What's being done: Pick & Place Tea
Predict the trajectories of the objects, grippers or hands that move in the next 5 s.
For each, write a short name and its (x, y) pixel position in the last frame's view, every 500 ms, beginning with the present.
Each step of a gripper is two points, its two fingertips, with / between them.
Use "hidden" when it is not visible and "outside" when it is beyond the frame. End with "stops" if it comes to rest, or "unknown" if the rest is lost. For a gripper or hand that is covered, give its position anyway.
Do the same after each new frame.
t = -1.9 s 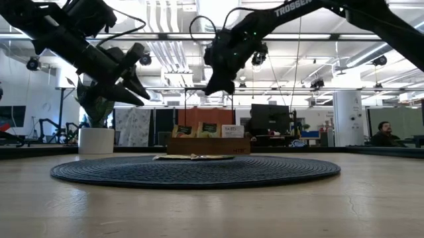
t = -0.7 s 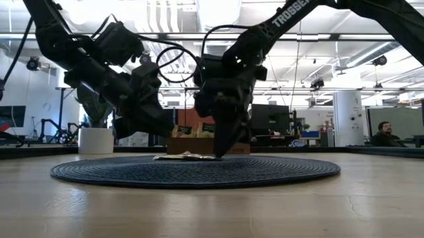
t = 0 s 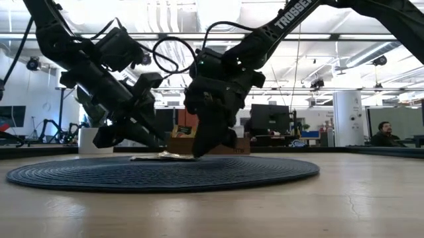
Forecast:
yellow-green tea packet: (176, 156) (175, 156) (179, 156) (184, 156) (185, 155) (186, 155) (188, 148) (193, 133) (204, 119) (210, 113) (212, 113)
yellow tea packet: (154, 158) (154, 158) (161, 158) (164, 158) (168, 158) (171, 159) stops
round dark blue placemat: (163, 174) (163, 174) (171, 175) (174, 175) (177, 175) (179, 176) stops
robot's left gripper: (158, 146)/(164, 139) (153, 151)/(159, 145) (158, 160)/(165, 154) (168, 150)/(174, 143) (174, 153)/(180, 147) (181, 156)/(185, 151) (192, 134)/(192, 134) (200, 115)/(200, 115) (208, 103)/(208, 103) (211, 99)/(211, 99) (213, 97)/(213, 97)
robot's right gripper: (195, 151)/(196, 154) (192, 150)/(194, 153) (186, 146)/(188, 149) (187, 147)/(189, 150) (187, 147)/(189, 150) (187, 137)/(189, 140) (196, 112)/(196, 115) (212, 84)/(210, 87) (218, 93)/(215, 97) stops

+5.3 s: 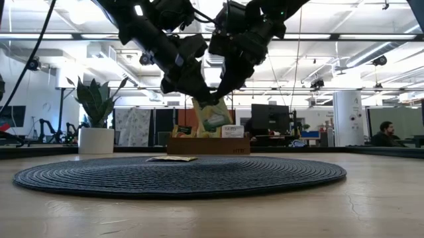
yellow-green tea packet: (212, 114) (211, 115) (209, 124) (211, 130) (209, 129) (209, 130) (209, 133) stops
robot's left gripper: (210, 100)/(211, 99) (193, 102)/(197, 99) (177, 71)/(183, 67) (157, 71)/(163, 66) (150, 89)/(156, 84) (149, 91)/(156, 85) (140, 106)/(147, 99) (138, 108)/(145, 101) (137, 111)/(144, 103) (140, 139)/(146, 131) (142, 158)/(150, 151)
robot's right gripper: (217, 97)/(217, 97) (216, 99)/(216, 99) (214, 111)/(214, 111) (216, 117)/(216, 117) (214, 118)/(214, 118) (217, 125)/(217, 125) (218, 130)/(219, 130) (218, 130)/(220, 130) (209, 120)/(212, 121) (210, 113)/(211, 117) (199, 142)/(200, 145)

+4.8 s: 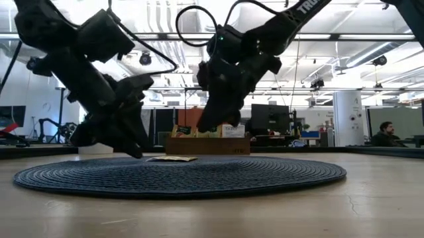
yellow tea packet: (172, 159) (172, 153) (172, 145) (173, 139) (170, 117) (161, 124) (152, 131) (146, 135) (152, 111) (160, 79) (158, 82)
round dark blue placemat: (180, 177) (177, 179) (174, 179) (174, 179) (174, 179) (174, 179) (174, 179) (174, 180) (151, 185) (111, 191) (128, 185)
robot's left gripper: (141, 155)/(149, 148) (152, 157)/(160, 150) (166, 141)/(174, 132) (167, 140)/(167, 140) (152, 111)/(152, 111) (161, 84)/(161, 84) (159, 102)/(159, 102) (136, 136)/(136, 136) (157, 91)/(157, 91) (158, 74)/(158, 74) (155, 77)/(155, 77)
robot's right gripper: (199, 126)/(200, 129) (194, 159)/(197, 162) (192, 158)/(194, 160) (185, 125)/(186, 127) (198, 90)/(198, 92) (202, 73)/(202, 78) (202, 69)/(202, 74) (223, 93)/(222, 97) (258, 155)/(258, 157) (196, 160)/(196, 164) (220, 174)/(221, 176)

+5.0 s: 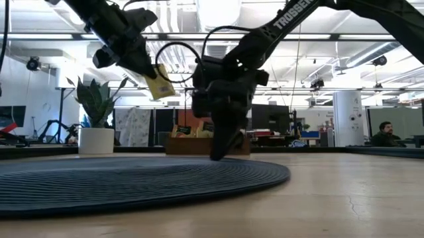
yellow tea packet: (158, 82) (158, 84) (161, 78) (176, 64) (183, 57) (192, 66) (202, 76) (210, 81) (208, 67) stops
round dark blue placemat: (128, 185) (150, 177) stops
robot's left gripper: (155, 77)/(155, 77) (154, 79)/(154, 79) (154, 74)/(154, 74) (168, 61)/(168, 61) (176, 53)/(176, 53) (181, 47)/(181, 47) (179, 54)/(182, 47) (171, 66)/(178, 58) (184, 57)/(189, 49) (186, 59)/(190, 50) (199, 64)/(202, 55)
robot's right gripper: (220, 174)/(221, 176) (230, 156)/(230, 157) (215, 93)/(216, 97) (199, 60)/(198, 68) (196, 52)/(195, 64) (195, 53)/(194, 61) (198, 61)/(197, 62) (216, 87)/(216, 87) (215, 73)/(215, 73) stops

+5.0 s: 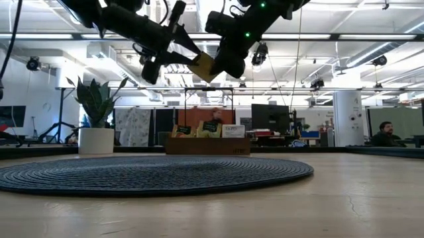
yellow tea packet: (205, 67) (205, 68) (202, 72) (205, 72) (211, 92) (211, 116) (208, 128) (208, 134) (207, 137) stops
robot's left gripper: (199, 64)/(202, 55) (198, 64)/(200, 60) (196, 65)/(196, 65) (194, 65)/(194, 65) (211, 82)/(211, 82) (207, 111)/(207, 111) (205, 118)/(205, 118) (207, 124)/(207, 124) (202, 125)/(202, 126) (205, 107)/(206, 108) (209, 66)/(211, 62)
robot's right gripper: (212, 73)/(212, 73) (212, 73)/(212, 73) (208, 75)/(209, 73) (231, 82)/(234, 81) (267, 75)/(271, 77) (267, 70)/(270, 72) (271, 74)/(274, 75) (273, 77)/(275, 78) (273, 79)/(275, 80) (270, 76)/(272, 77) (289, 75)/(291, 76)

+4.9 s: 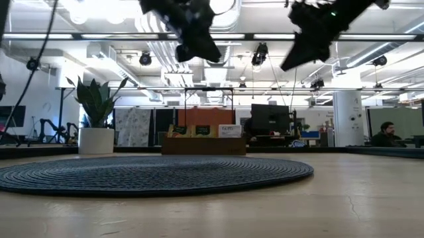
robot's left gripper: (217, 62)/(219, 59) (161, 60)/(162, 55) (130, 45)/(129, 38) (123, 70)/(122, 64) (109, 71)/(107, 65) (108, 62)/(105, 55) (109, 69)/(106, 66) stops
robot's right gripper: (279, 68)/(281, 70) (315, 79)/(316, 81) (320, 76)/(321, 78) (320, 77)/(321, 79) (320, 77)/(321, 79) (320, 78)/(321, 79) (320, 78)/(321, 80) (320, 78)/(321, 79) (320, 78)/(321, 80) (320, 79)/(320, 79) (320, 35)/(319, 39)

